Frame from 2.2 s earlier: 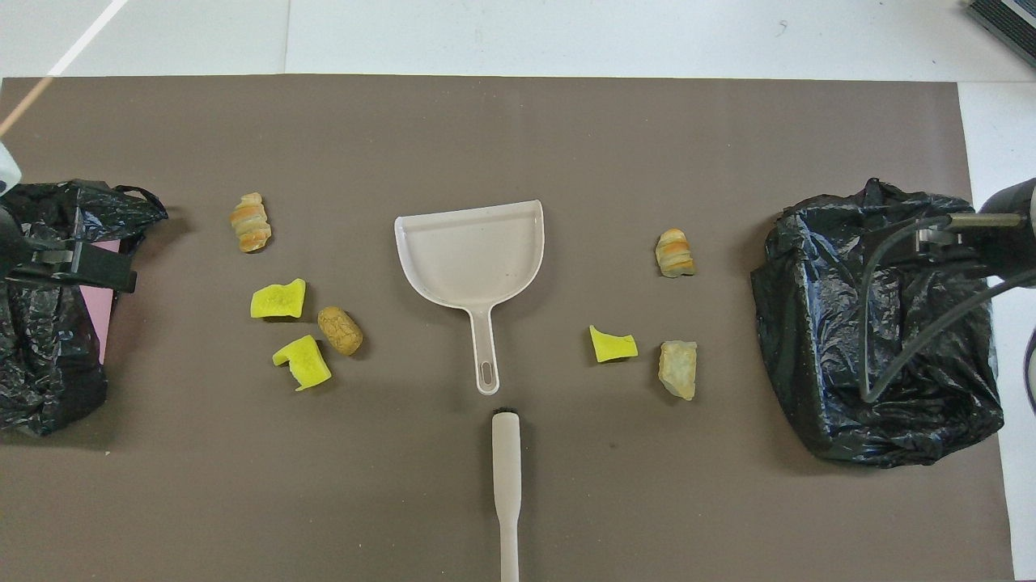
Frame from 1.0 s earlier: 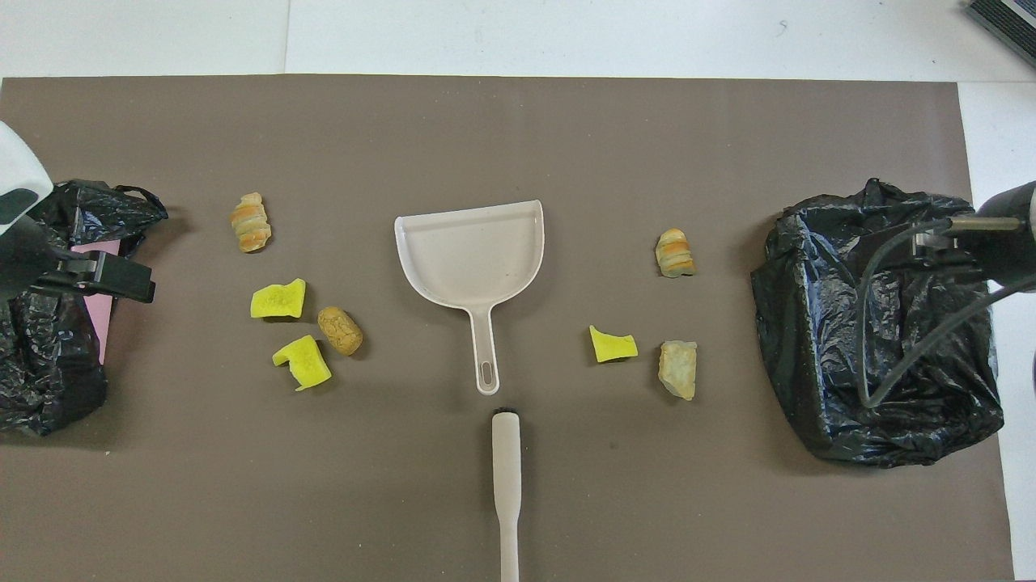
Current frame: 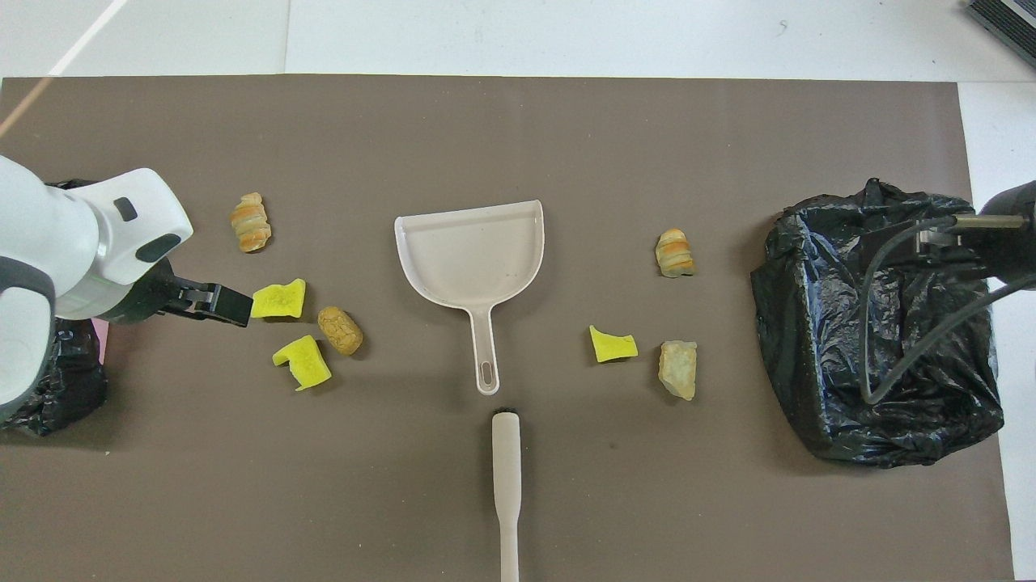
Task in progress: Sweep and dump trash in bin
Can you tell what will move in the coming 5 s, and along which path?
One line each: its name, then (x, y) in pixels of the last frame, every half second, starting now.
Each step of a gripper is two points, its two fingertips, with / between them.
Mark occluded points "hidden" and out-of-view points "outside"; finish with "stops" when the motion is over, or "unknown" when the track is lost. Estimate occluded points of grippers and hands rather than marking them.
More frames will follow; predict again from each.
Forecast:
beige dustpan: (471, 268) (471, 268) (471, 268) (471, 268) (471, 268) (471, 268) (475, 262) (489, 244) (502, 253) (509, 281) (504, 313)
beige hand brush: (507, 508) (507, 508) (507, 508) (507, 508) hidden hidden hidden (458, 490) (406, 442) (321, 376) (240, 359)
robot's left gripper: (242, 315)/(166, 305) (342, 361)/(275, 344) (412, 449)/(353, 423) (477, 515)/(419, 489) (528, 560)/(469, 537) (530, 549)/(497, 540) (520, 542)/(503, 538) (484, 539)/(467, 536) (423, 473)/(405, 474) (342, 404)/(324, 407) (252, 384)/(234, 390)
robot's right gripper: (954, 268)/(862, 261) (790, 242)/(710, 241) (585, 274)/(517, 279) (519, 306)/(455, 314) (503, 348)/(445, 362) (504, 339)/(457, 351) (498, 329)/(479, 333) (529, 301)/(510, 309) (563, 284)/(550, 301) (585, 289)/(580, 309) (567, 303)/(566, 324)

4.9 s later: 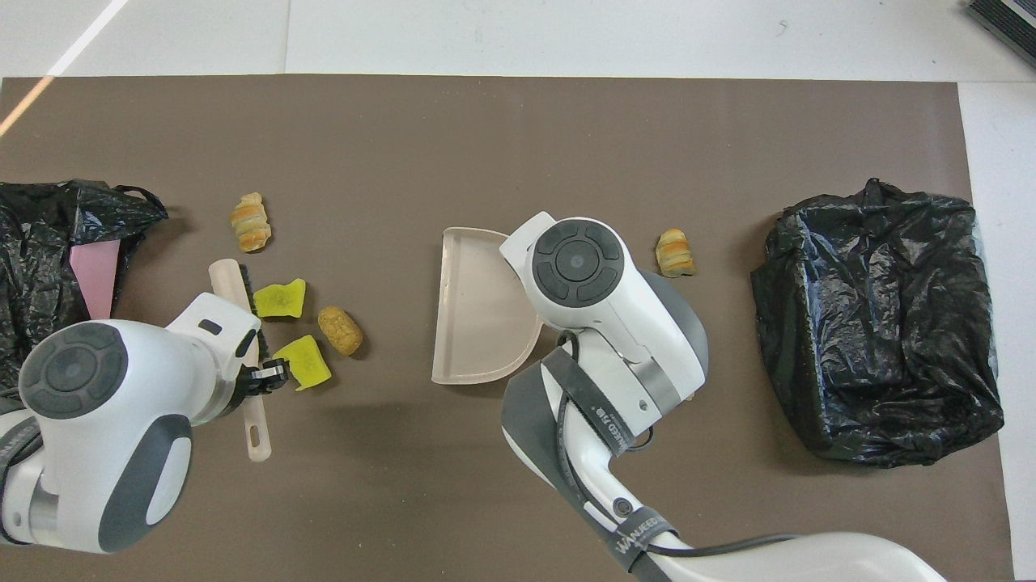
beige dustpan: (505, 307) (497, 339) stops
beige hand brush: (241, 356) (232, 375) (312, 374) (393, 364) (389, 332) (273, 282) (193, 252) (229, 254) (321, 286) (397, 337) (372, 320)
striped croissant piece: (251, 223) (251, 223) (251, 223) (251, 223) (251, 223) (251, 223) (251, 223) (278, 233) (363, 271) (452, 333) (456, 343)
oblong yellow sponge scrap: (278, 299) (278, 299) (339, 281) (393, 271) (398, 280) (398, 280) (398, 280) (398, 280) (415, 286) (485, 313) (490, 318)
notched yellow sponge scrap: (303, 362) (303, 362) (351, 373) (417, 387) (438, 390) stops
brown oval nugget: (340, 330) (340, 330) (372, 329) (431, 333) (468, 339) (468, 339) (468, 339) (468, 339) (472, 344) (488, 366) (490, 375)
robot's left gripper: (265, 384)/(247, 390) (250, 402)/(232, 407) (324, 398)/(307, 401) (426, 410)/(410, 410) (419, 366)/(402, 367) (279, 319)/(261, 321) (178, 281)/(160, 281) (220, 285)/(204, 282) (317, 319)/(302, 314) (406, 379)/(391, 374) (371, 352)/(357, 349)
robot's right gripper: (571, 299)/(570, 320) (555, 324)/(555, 344) (557, 328)/(557, 349) stops

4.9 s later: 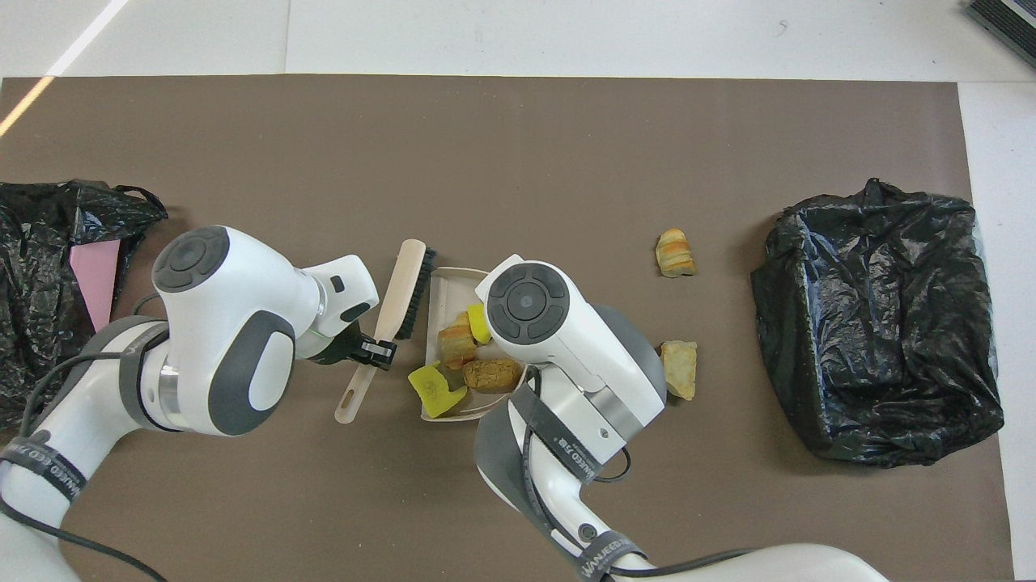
beige dustpan: (497, 343) (497, 343) (503, 338) (565, 300) (698, 284) (857, 300) (938, 328) (933, 339) (928, 339) (932, 339) (969, 336)
beige hand brush: (387, 327) (322, 307) (325, 332) (340, 365) (400, 421) (435, 461) stops
striped croissant piece: (456, 343) (456, 343) (463, 337) (521, 297) (650, 283) (800, 298) (877, 324) (878, 338) (861, 336) (833, 336) (834, 335)
oblong yellow sponge scrap: (490, 318) (490, 318) (497, 313) (558, 269) (692, 251) (844, 268) (924, 295) (918, 302) (903, 302) (892, 307) (928, 311)
notched yellow sponge scrap: (435, 390) (435, 390) (441, 385) (501, 349) (639, 338) (795, 355) (871, 379) (876, 391) (862, 393) (836, 397) (844, 396)
brown oval nugget: (490, 375) (490, 375) (497, 369) (560, 331) (697, 317) (852, 337) (929, 361) (933, 365) (907, 363) (868, 365) (872, 360)
robot's left gripper: (387, 361)/(373, 358) (309, 336)/(293, 335) (333, 366)/(316, 366) (348, 393)/(331, 393) (413, 449)/(396, 450) (447, 489)/(430, 491) (439, 426)/(379, 432) (367, 329)/(305, 335) (291, 267)/(225, 267) (218, 259)/(145, 258) (181, 259)/(102, 256)
robot's right gripper: (558, 335)/(557, 355) (558, 335)/(557, 355) (560, 332)/(558, 352) (636, 287)/(636, 309) (779, 262)/(781, 285) (950, 285)/(953, 308) (1030, 314)/(1034, 338) (1025, 301)/(1034, 324) (1028, 285)/outside (1028, 302)/outside outside

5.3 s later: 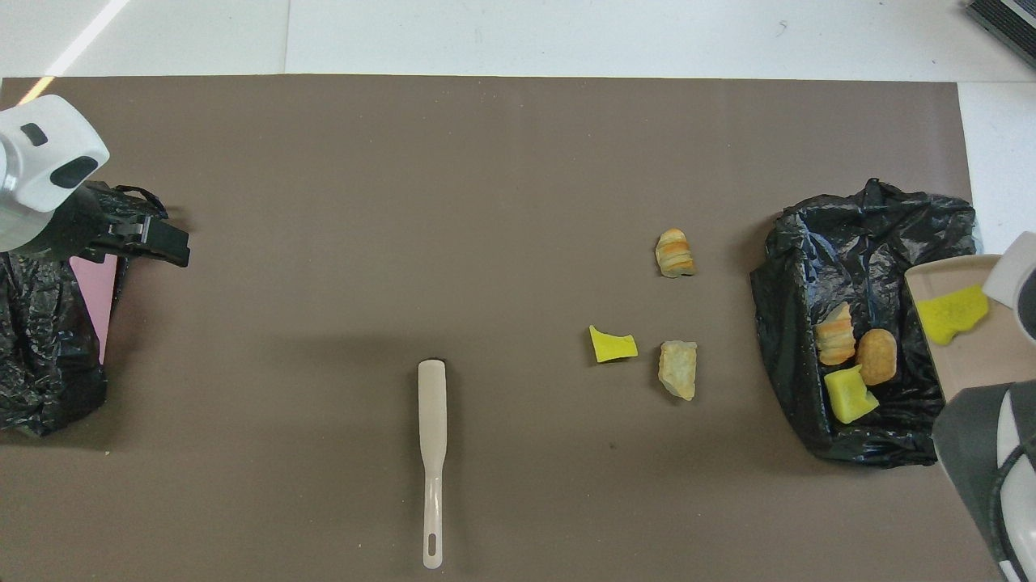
beige dustpan: (995, 335) (989, 342) (1000, 330) (1007, 317) (784, 234) (609, 220) (583, 217) (479, 243) (438, 257) stops
oblong yellow sponge scrap: (953, 314) (891, 306) (865, 289) (868, 286) hidden (868, 286) stops
robot's left gripper: (180, 255)/(100, 252) (169, 248)/(85, 244) (148, 249)/(62, 241) (154, 243)/(68, 234) (155, 244)/(70, 233) (158, 263)/(74, 252) (158, 267)/(74, 256) (156, 264)/(72, 253) (157, 264)/(73, 253) (159, 264)/(75, 253) (166, 265)/(83, 253)
robot's right gripper: outside outside outside outside (847, 264)/(829, 284) (662, 271)/(640, 281) (514, 298)/(492, 301) (463, 307)/(443, 309) (445, 314)/(425, 315) (449, 310)/(418, 312) (456, 343)/(397, 342)

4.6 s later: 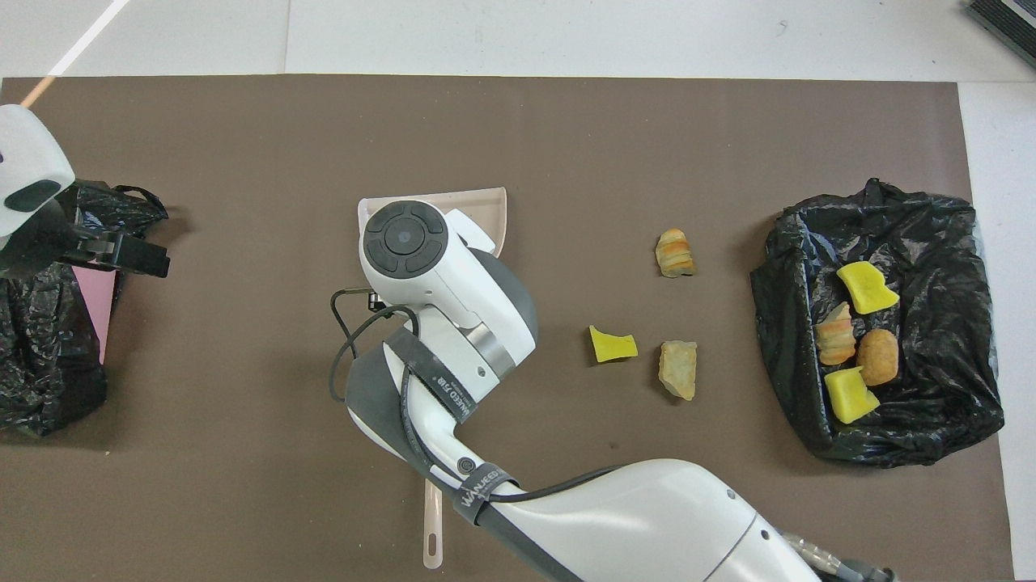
beige dustpan: (434, 254) (434, 254) (434, 254) (434, 254) (434, 254) (434, 254) (430, 246) (419, 223) (368, 194) (324, 190) (264, 211)
beige hand brush: (432, 459) hidden (432, 459) (432, 459) (431, 459) (429, 459) (429, 459) (429, 458) (430, 456) (437, 453) (554, 425)
robot's left gripper: (159, 265)/(75, 253) (176, 263)/(93, 251) (277, 259)/(202, 246) (410, 274)/(343, 265) (454, 310)/(393, 305) (460, 325)/(414, 323) (447, 331)/(426, 330) (421, 298)/(400, 297) (341, 265)/(319, 261) (237, 270)/(217, 258) (172, 272)/(158, 253)
robot's right gripper: (450, 310)/(406, 311) (456, 369)/(395, 370) (447, 468)/(387, 468) (460, 507)/(407, 507) (442, 527)/(420, 528) (432, 527)/(426, 527) (446, 526)/(413, 526) (444, 522)/(413, 522) (438, 516)/(421, 516) (449, 504)/(431, 505) (561, 491)/(542, 489)

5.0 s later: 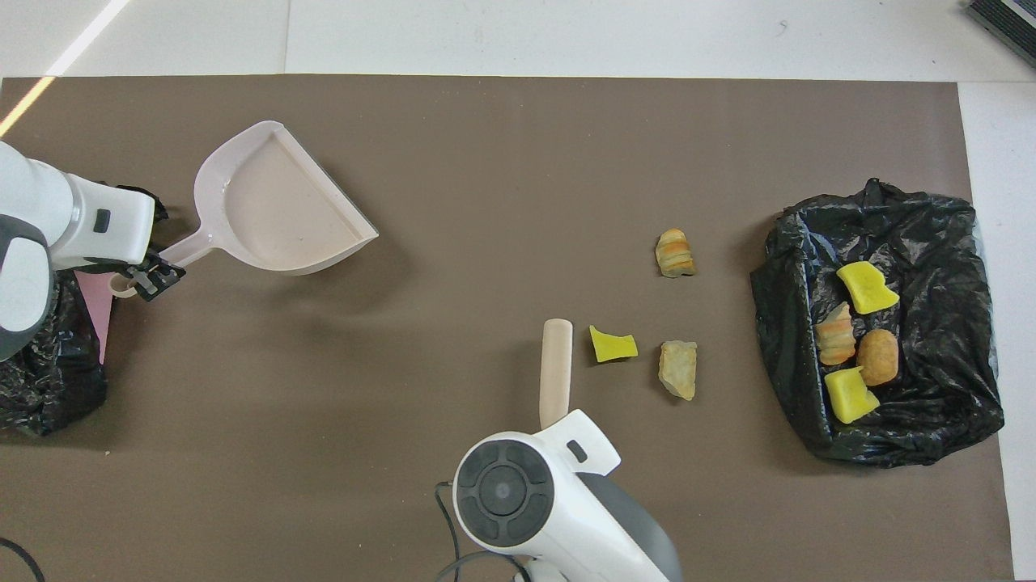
beige dustpan: (264, 210) (264, 228) (387, 299) (417, 315) (470, 344) (482, 351) (478, 348) (476, 333) (475, 329) (478, 342) (482, 344)
beige hand brush: (552, 425) (610, 420) (715, 409) (719, 412) (660, 414) (549, 426) (548, 420) (653, 305) (709, 268) (664, 293) (571, 350)
small yellow sponge wedge: (612, 344) (612, 344) (612, 344) (612, 344) (601, 341) (496, 309) (486, 305) (474, 290) (467, 290) (470, 302) (474, 303)
pale bread piece: (678, 369) (678, 369) (678, 369) (678, 369) (643, 364) (513, 382) (492, 382) (490, 365) (490, 362) (494, 374) (496, 380)
small striped croissant piece: (675, 252) (675, 252) (675, 252) (675, 252) (675, 252) (675, 252) (675, 252) (675, 252) (675, 252) (631, 267) (520, 321)
robot's left gripper: (173, 272)/(159, 253) (184, 291)/(179, 269) (294, 305)/(294, 283) (359, 334)/(360, 312) (394, 359)/(394, 338) (392, 358)/(392, 337) (387, 356)/(386, 335) (388, 356)/(384, 335) (388, 362)/(383, 342) (391, 382)/(386, 361) (394, 383)/(389, 363)
robot's right gripper: (558, 491)/(539, 489) (670, 486)/(651, 482) (714, 473)/(695, 468) (679, 476)/(662, 470) (609, 480)/(591, 476) (557, 490)/(539, 492) (589, 459)/(571, 463) (683, 338)/(664, 341) (738, 314)/(720, 316) (694, 338)/(676, 341) (579, 411)/(563, 417)

